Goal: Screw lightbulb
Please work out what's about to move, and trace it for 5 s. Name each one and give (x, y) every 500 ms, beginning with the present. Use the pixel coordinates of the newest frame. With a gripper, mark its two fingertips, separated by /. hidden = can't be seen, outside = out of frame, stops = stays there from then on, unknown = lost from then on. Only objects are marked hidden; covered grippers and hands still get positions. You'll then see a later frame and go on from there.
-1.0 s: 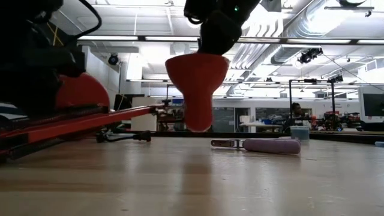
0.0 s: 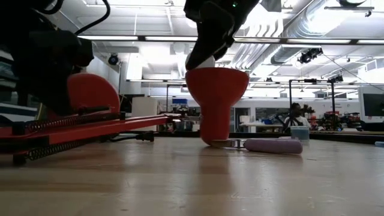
red desk lamp: (123, 113) (145, 113) (205, 112) (219, 112) (219, 112) (219, 112) (219, 112) (219, 112) (212, 112) (194, 113) (187, 113)
white light bulb: (202, 68) (200, 38) (231, 29) (247, 22) (254, 29) (249, 79) (241, 125) hidden hidden (355, 133) (350, 133)
purple-handled pliers: (260, 145) (274, 146) (303, 148) (309, 149) (309, 149) (308, 149) (307, 149) (307, 149) (298, 149) (276, 147) (259, 147)
robot's left gripper: (75, 109)/(75, 109) (83, 93)/(83, 93) (79, 48)/(79, 48) (81, 18)/(81, 18) (96, 19)/(96, 19) (102, 23)/(102, 23) (108, 22)/(108, 22) (131, 9)/(131, 9) (113, 16)/(113, 16) (103, 60)/(103, 60) (103, 61)/(103, 61)
robot's right gripper: (187, 67)/(191, 71) (188, 35)/(188, 41) (221, 14)/(216, 29) (243, 15)/(242, 35) (242, 9)/(246, 31) (242, 63)/(241, 81) (233, 46)/(227, 76) outside/(237, 14) outside outside outside

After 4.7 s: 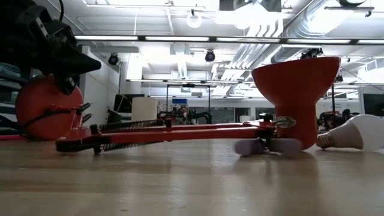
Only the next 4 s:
white light bulb: (355, 133) (347, 133) (339, 133) stops
purple-handled pliers: (267, 146) (254, 147) stops
robot's right gripper: outside outside/(304, 1) (311, 64)/(291, 80) (310, 65)/(291, 83) stops

